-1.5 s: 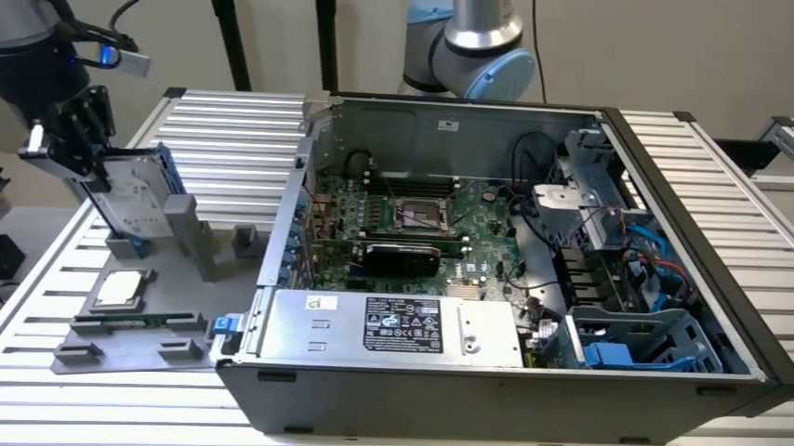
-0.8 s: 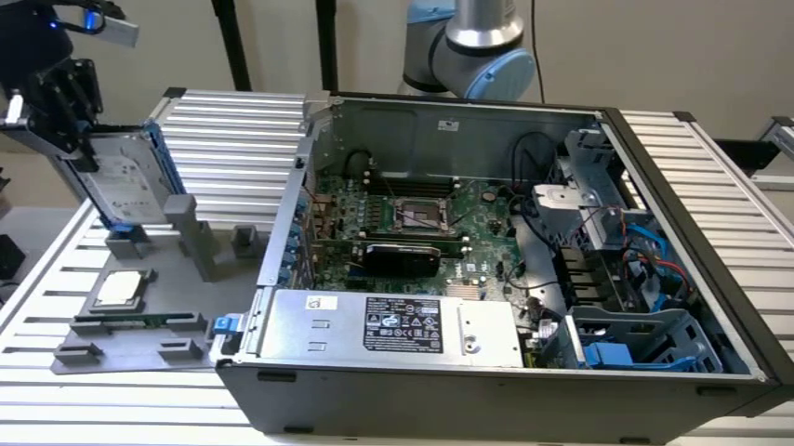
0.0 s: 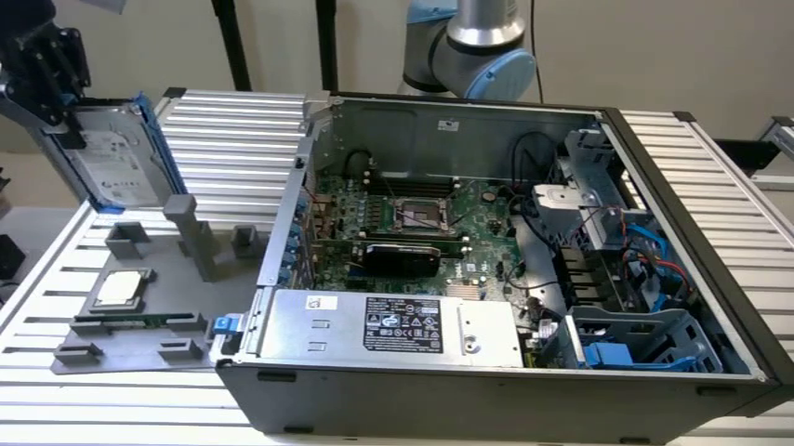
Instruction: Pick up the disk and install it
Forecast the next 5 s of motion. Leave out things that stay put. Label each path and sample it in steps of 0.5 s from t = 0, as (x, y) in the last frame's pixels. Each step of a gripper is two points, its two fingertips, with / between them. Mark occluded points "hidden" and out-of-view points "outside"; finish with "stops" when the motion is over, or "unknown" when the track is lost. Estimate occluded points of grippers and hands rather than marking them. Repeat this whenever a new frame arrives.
hard disk in blue caddy: (123, 155) (130, 143) (138, 131) (152, 115) (166, 98) (180, 82) (201, 83) (222, 84) (243, 85) (269, 89) (294, 94)
gripper: (85, 139)/(85, 139) (90, 125)/(90, 125) (105, 112)/(105, 112) (120, 97)/(120, 97) (136, 78)/(136, 78) (152, 59)/(152, 59) (172, 54)/(172, 54) (195, 57)/(195, 57) (218, 61)/(218, 61) (241, 66)/(241, 66) (265, 71)/(265, 71)

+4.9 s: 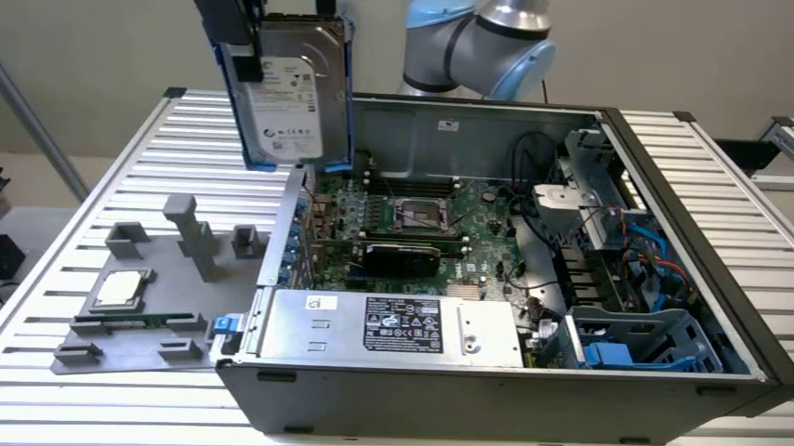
hard disk in blue caddy: (289, 93) (314, 98) (339, 103) (364, 108) (390, 113) (417, 119) (445, 125) (474, 131) (500, 140) (525, 150) (550, 160)
gripper: (260, 70)/(260, 70) (285, 75)/(285, 75) (310, 80)/(310, 80) (336, 85)/(336, 85) (362, 89)/(362, 89) (389, 94)/(389, 94) (417, 100)/(417, 100) (445, 106)/(445, 106) (473, 114)/(473, 114) (498, 123)/(498, 123) (517, 133)/(517, 133)

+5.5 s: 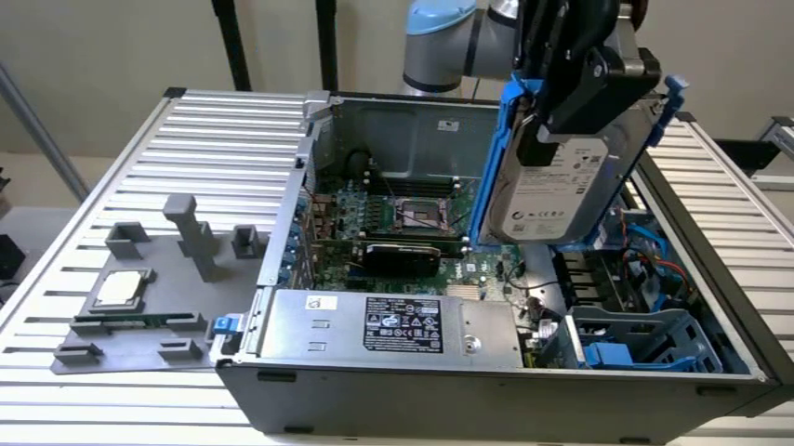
hard disk in blue caddy: (572, 172) (591, 188) (609, 204) (627, 219) (650, 233) (672, 244) (690, 252) (699, 258) stops
gripper: (535, 145)/(535, 145) (552, 158)/(552, 158) (570, 174)/(570, 174) (593, 190)/(593, 190) (621, 203)/(621, 203) (649, 214)/(649, 214) (674, 220)/(674, 220) (688, 226)/(688, 226) stops

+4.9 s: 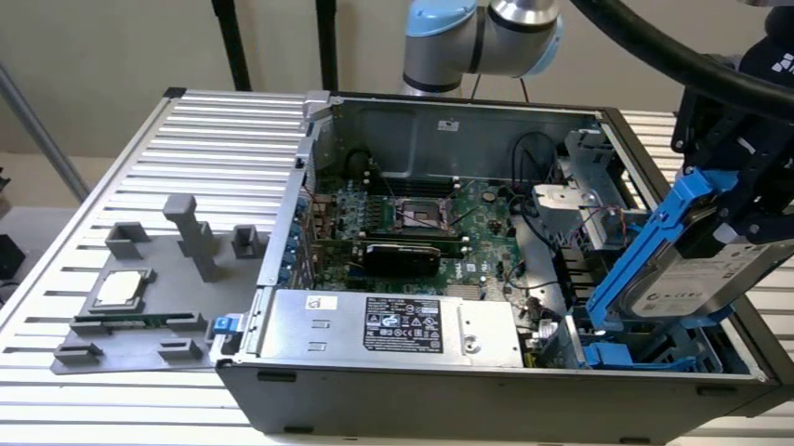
hard disk in blue caddy: (701, 261) (700, 262) (698, 264) (694, 267) (690, 270) (686, 273) (683, 274) (680, 276) (677, 279) (675, 281) (672, 283)
gripper: (690, 230)/(690, 230) (690, 230)/(690, 230) (688, 231)/(688, 231) (683, 235)/(683, 235) (681, 239)/(681, 239) (675, 241)/(675, 241) (675, 243)/(675, 243) (670, 246)/(670, 246) (666, 248)/(666, 248) stops

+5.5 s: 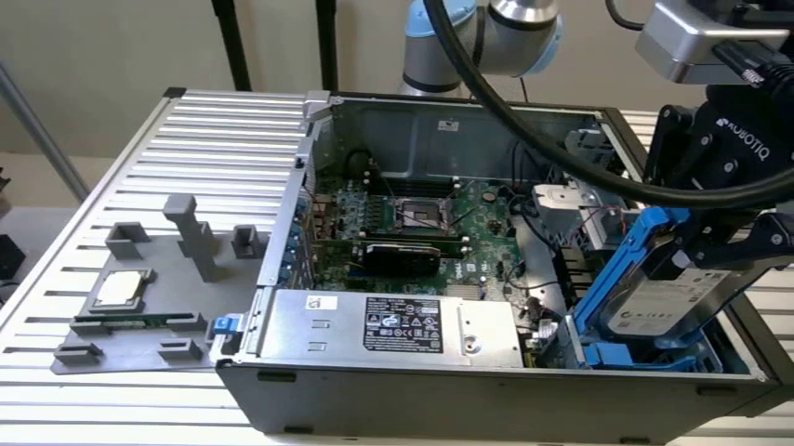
hard disk in blue caddy: (670, 286) (668, 289) (666, 291) (664, 294) (663, 295) (661, 298) (658, 301) (653, 305) stops
gripper: (659, 255)/(659, 255) (657, 258)/(657, 258) (656, 260)/(656, 260) (652, 263)/(652, 263) (651, 265)/(651, 265) (648, 268)/(648, 268) (646, 272)/(646, 272) (643, 277)/(643, 277) (626, 235)/(677, 313) stops

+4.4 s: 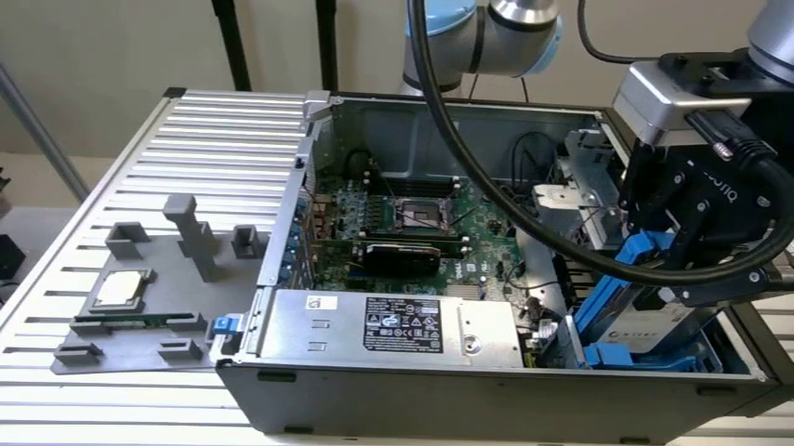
hard disk in blue caddy: (651, 307) (651, 307) (651, 307) (651, 307) (651, 307) (648, 312) (640, 325) (631, 338) (623, 351) stops
gripper: (624, 230)/(680, 316) (624, 230)/(680, 316) (624, 230)/(680, 316) (641, 280)/(641, 280) (641, 279)/(641, 279) (639, 276)/(639, 276) (638, 274)/(638, 274) (638, 274)/(638, 274) (621, 226)/(675, 311) stops

